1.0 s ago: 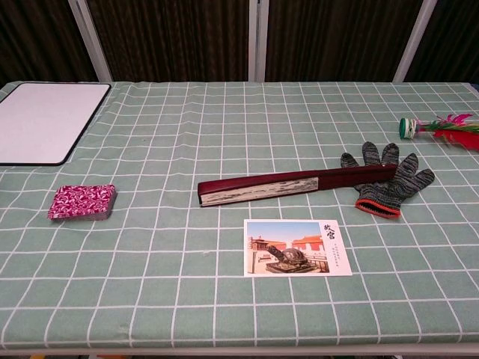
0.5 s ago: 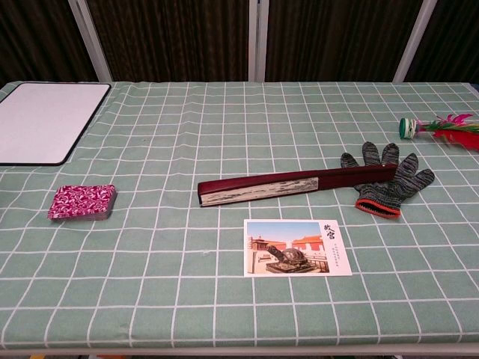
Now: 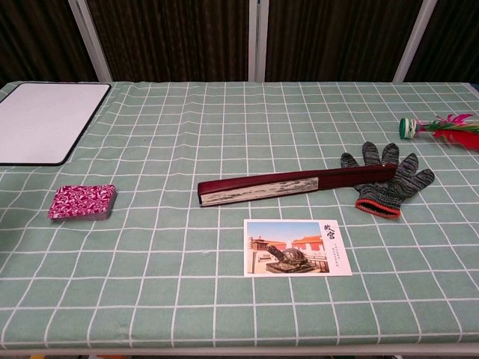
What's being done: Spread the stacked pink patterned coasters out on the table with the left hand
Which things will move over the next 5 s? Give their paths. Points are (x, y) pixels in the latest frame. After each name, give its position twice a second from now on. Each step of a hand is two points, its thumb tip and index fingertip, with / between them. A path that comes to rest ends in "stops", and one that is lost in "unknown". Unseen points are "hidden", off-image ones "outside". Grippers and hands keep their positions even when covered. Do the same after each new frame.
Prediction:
pink patterned coaster stack: (82, 200) (82, 200) (82, 200) (82, 200) (82, 200) (82, 200) (82, 200) (82, 200) (82, 198) (63, 185) (38, 172)
left robot hand: outside (31, 216)/(67, 145) (53, 223)/(87, 161) (66, 229)/(96, 175) (74, 225)/(100, 176) (79, 223)/(104, 176) (83, 220)/(105, 178) (83, 218)/(103, 179) (85, 215)/(101, 179) (67, 201)/(83, 165) (45, 188)/(59, 153)

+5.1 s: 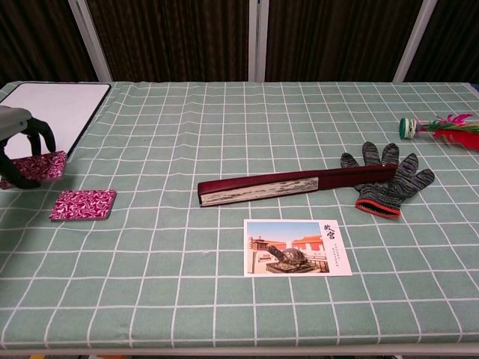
pink patterned coaster stack: (32, 170) (41, 178) stops
pink patterned coaster stack: (83, 205) (83, 205) (83, 205) (83, 205) (83, 205) (84, 203) (85, 205) (83, 202) (86, 189) (111, 162) (130, 167)
left robot hand: (40, 185)/(53, 151) (39, 188)/(57, 150) (57, 194)/(80, 150) (79, 216)/(102, 170) (81, 221)/(102, 175) (79, 221)/(100, 176) (82, 222)/(103, 179) (79, 218)/(100, 176) (83, 206)/(101, 164) (110, 177)/(124, 140) (123, 166)/(139, 108)

